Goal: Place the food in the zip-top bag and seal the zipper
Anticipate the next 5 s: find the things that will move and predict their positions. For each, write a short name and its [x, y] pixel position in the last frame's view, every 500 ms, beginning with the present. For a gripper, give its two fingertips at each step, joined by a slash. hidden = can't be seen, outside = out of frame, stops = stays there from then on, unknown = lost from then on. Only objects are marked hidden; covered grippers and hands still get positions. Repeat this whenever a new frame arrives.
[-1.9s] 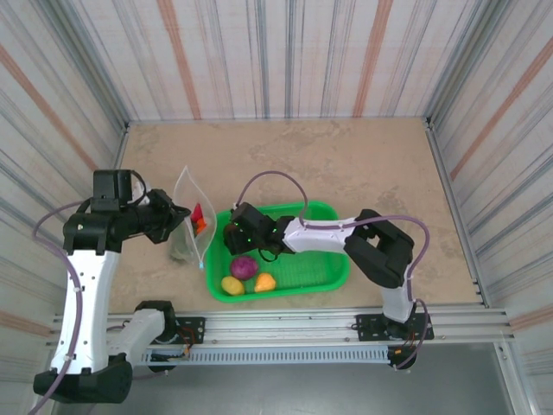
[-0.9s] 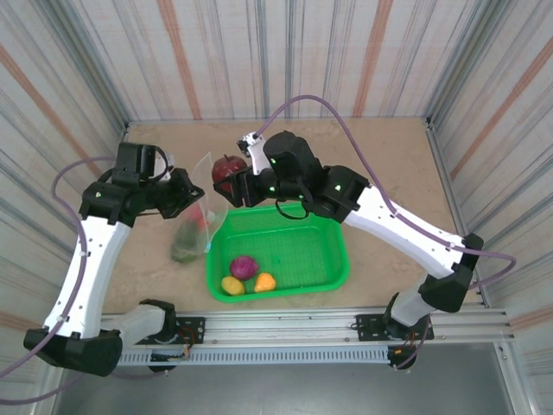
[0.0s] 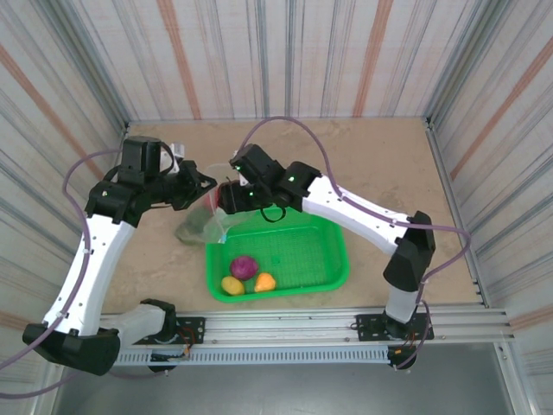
clear zip-top bag: [210, 206] [205, 203] [200, 210] [196, 214] [195, 216] [195, 216] [200, 215] stops
dark red apple: [230, 195] [192, 225] [189, 235] stops
purple cabbage: [244, 267] [244, 267] [244, 267] [244, 267] [244, 267] [253, 253] [252, 208] [225, 191] [220, 202] [209, 220] [199, 222]
robot's left gripper: [215, 183]/[215, 183] [197, 185]/[197, 185] [194, 197]/[194, 197] [192, 199]/[192, 199] [192, 202]/[193, 202] [193, 203]/[193, 203] [204, 200]/[204, 199] [203, 193]/[203, 193] [197, 186]/[197, 185] [198, 189]/[198, 189] [193, 189]/[193, 189]
robot's right gripper: [221, 204]/[243, 200] [209, 197]/[239, 186] [247, 231]/[271, 219] [239, 268]/[265, 254] [233, 274]/[255, 263] [244, 260]/[262, 254] [251, 205]/[269, 202] [211, 193]/[226, 193] [214, 202]/[234, 200] [199, 206]/[226, 198] [206, 201]/[231, 192]

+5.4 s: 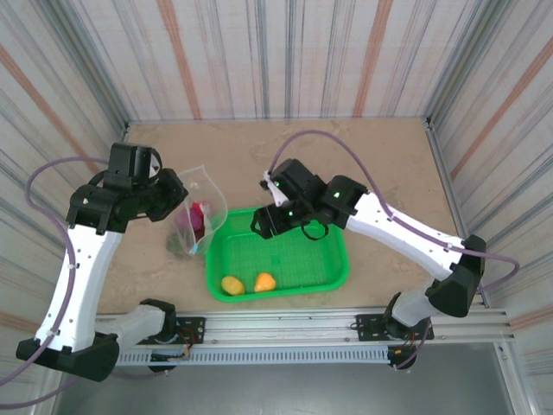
orange toy fruit: [264, 283] [264, 283] hidden [273, 272] [260, 245] [238, 199] [212, 204] [196, 220] [183, 235] stops
robot's left gripper: [186, 193]/[186, 193] [187, 199]/[187, 198] [191, 200]/[191, 200] [195, 200]/[195, 200] [196, 199]/[196, 199] [200, 196]/[200, 196] [196, 195]/[196, 195] [194, 193]/[194, 193] [192, 193]/[192, 193] [189, 197]/[189, 196] [188, 203]/[188, 203]
robot's right gripper: [253, 229]/[277, 219] [254, 283]/[277, 269] [268, 287]/[286, 276] [266, 280]/[288, 267] [268, 273]/[282, 265] [243, 205]/[258, 198] [204, 210]/[218, 206] [205, 217]/[227, 207] [207, 219]/[227, 209] [242, 241]/[256, 230] [235, 279]/[253, 268]

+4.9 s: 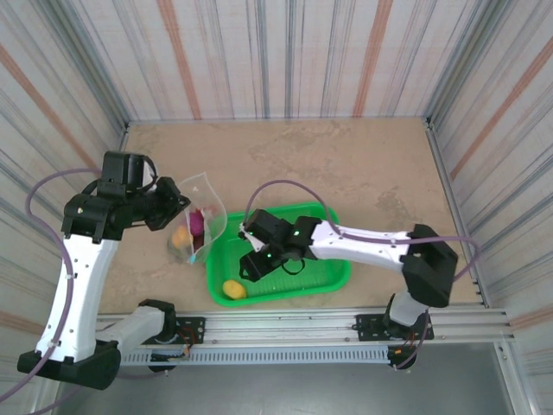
yellow potato: [234, 290] [234, 290] [235, 289] [238, 283] [238, 283] [239, 284] [249, 268] [239, 210] [209, 212] [198, 237] [200, 239]
robot's right gripper: [242, 276]/[259, 265] [229, 291]/[246, 279] [231, 291]/[242, 284] [242, 276]/[251, 270] [239, 277]/[253, 267] [232, 289]/[246, 280] [243, 272]/[253, 266] [236, 215]/[245, 210] [207, 218]/[217, 213] [199, 215]/[218, 205] [228, 199]/[246, 191]

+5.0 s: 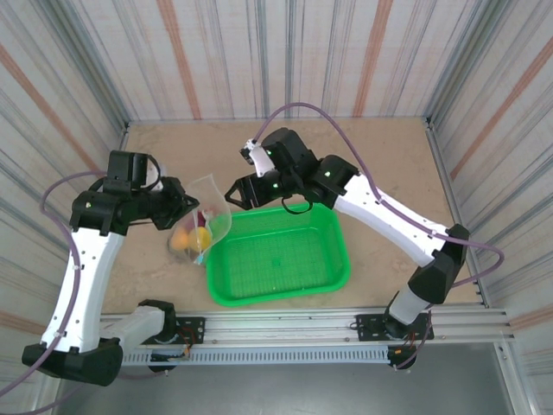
clear zip-top bag: [200, 220] [200, 223] [204, 201] [238, 163] [264, 165] [278, 167] [280, 167] [281, 168] [277, 176] [276, 186] [278, 189]
purple cabbage: [193, 224] [194, 224] hidden [235, 166] [258, 167] [270, 169] [271, 170] [271, 170] hidden [283, 177] hidden
orange toy fruit: [180, 239] [181, 239] [178, 225] [219, 175] [243, 176] [255, 179] [257, 181] [255, 180] [254, 180] [257, 183] hidden
yellow potato: [200, 239] [200, 239] [200, 218] [245, 179] [269, 183] [282, 185] [283, 186] [283, 187] [290, 185] [295, 190] [296, 194]
robot's left gripper: [197, 204]/[197, 203] [200, 205]/[200, 205] [187, 214]/[203, 197] [194, 192]/[218, 190] [222, 178]/[242, 188] [245, 169]/[259, 183] [255, 167]/[260, 173] [256, 167]/[257, 168] [263, 160]/[263, 161] [269, 176]/[270, 177] [273, 181]/[273, 182]
robot's right gripper: [228, 199]/[246, 191] [213, 195]/[224, 191] [233, 160]/[234, 160] [270, 134]/[270, 134] [299, 137]/[299, 138] [310, 145]/[310, 145] [312, 146]/[312, 146] [314, 137]/[324, 147] [307, 121]/[322, 120] [266, 160]/[272, 146] [267, 181]/[270, 168]

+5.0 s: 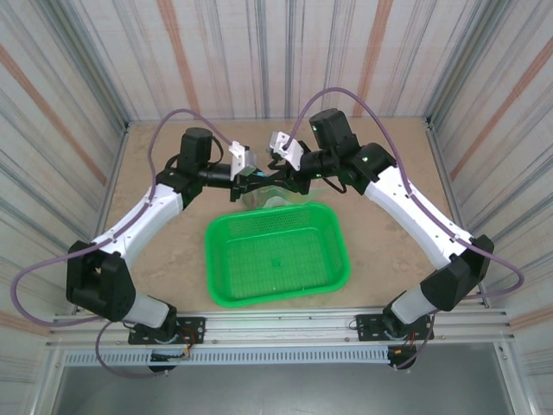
orange toy fruit: hidden hidden hidden [264, 184] [264, 183] hidden hidden hidden hidden [258, 177] [255, 176]
robot's left gripper: [273, 181]/[273, 182] [276, 183]/[276, 185] [272, 176]/[273, 184] [268, 175]/[269, 181] [269, 177]/[269, 179] [269, 178]/[269, 179] [270, 180]/[270, 181] [270, 182]/[270, 182] [270, 182]/[270, 182] [264, 171]/[264, 172] [256, 160]/[256, 160]
robot's right gripper: [267, 181]/[270, 168] [269, 179]/[269, 179] [269, 178]/[269, 178] [273, 174]/[273, 174] [273, 175]/[273, 175] [272, 177]/[272, 177] [268, 179]/[270, 171] [265, 177]/[266, 174] [266, 179]/[266, 178] [264, 170]/[265, 169] [271, 160]/[272, 159]

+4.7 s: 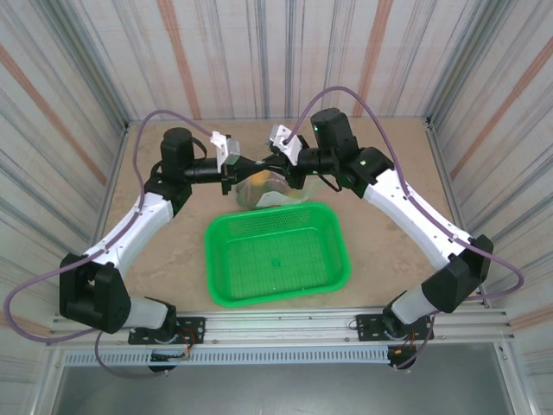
clear zip-top bag: [273, 184] [271, 180] [273, 179] [270, 176] [265, 173] [261, 172] [263, 171] [292, 167] [333, 163] stops
dark red apple: [257, 194] [254, 193] [257, 194] [253, 186] [243, 186] [237, 186] [238, 185] [265, 182] [300, 180] [302, 179] [305, 179]
purple cabbage: [277, 182] [274, 178] [278, 179] [277, 176] [269, 176] [263, 177] [263, 178] [286, 174] [318, 167] [320, 166] [322, 165]
orange toy fruit: [258, 177] [253, 175] [257, 176] [258, 168] [250, 167] [244, 167] [246, 167] [270, 164] [301, 161] stops
yellow potato: [294, 194] [289, 199] [291, 198] [283, 199] [274, 202] [267, 203] [266, 203] [290, 201] [322, 198] stops
robot's left gripper: [262, 167]/[262, 167] [246, 154]/[246, 154] [243, 152]/[243, 152] [238, 141]/[238, 141] [236, 140]/[236, 140] [238, 130]/[238, 130] [228, 133]/[228, 133] [227, 106]/[253, 122] [218, 136]/[247, 143] [191, 171]/[222, 172] [166, 202]/[198, 205]
robot's right gripper: [265, 165]/[266, 164] [278, 158]/[279, 157] [292, 153]/[293, 153] [281, 161]/[281, 160] [283, 158]/[284, 157] [300, 167]/[301, 165] [314, 169]/[315, 167] [333, 159]/[335, 158] [395, 180]/[401, 184] [385, 147]/[414, 164] [369, 215]/[401, 217]

